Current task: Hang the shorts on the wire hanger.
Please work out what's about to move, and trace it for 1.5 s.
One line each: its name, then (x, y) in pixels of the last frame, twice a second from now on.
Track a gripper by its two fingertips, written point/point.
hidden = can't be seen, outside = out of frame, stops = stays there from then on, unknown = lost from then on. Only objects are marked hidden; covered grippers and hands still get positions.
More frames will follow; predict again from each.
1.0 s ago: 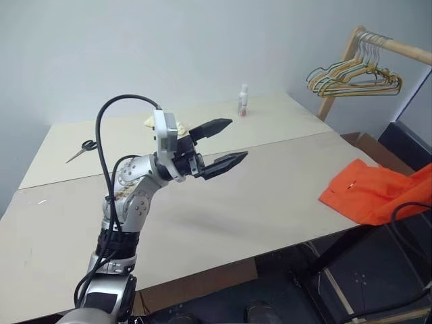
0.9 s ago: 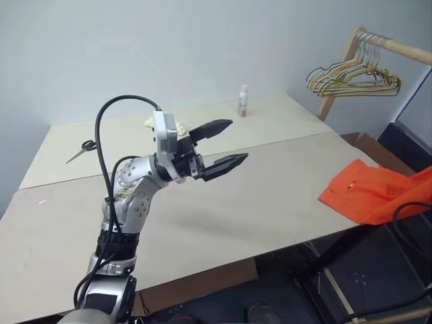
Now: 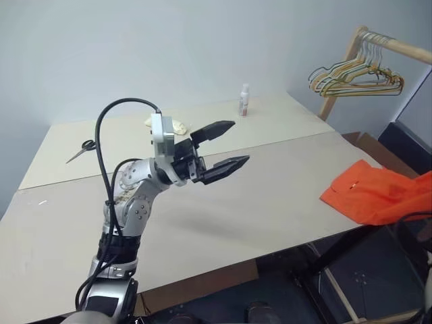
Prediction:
orange shorts: (387, 194) (388, 194) (394, 199) (409, 211)
left gripper: (236, 123)/(250, 157) (231, 124)/(245, 157) (203, 138)/(219, 166) (180, 169)/(195, 194)
right gripper: outside outside (353, 99)/(322, 122) (287, 158)/(272, 181)

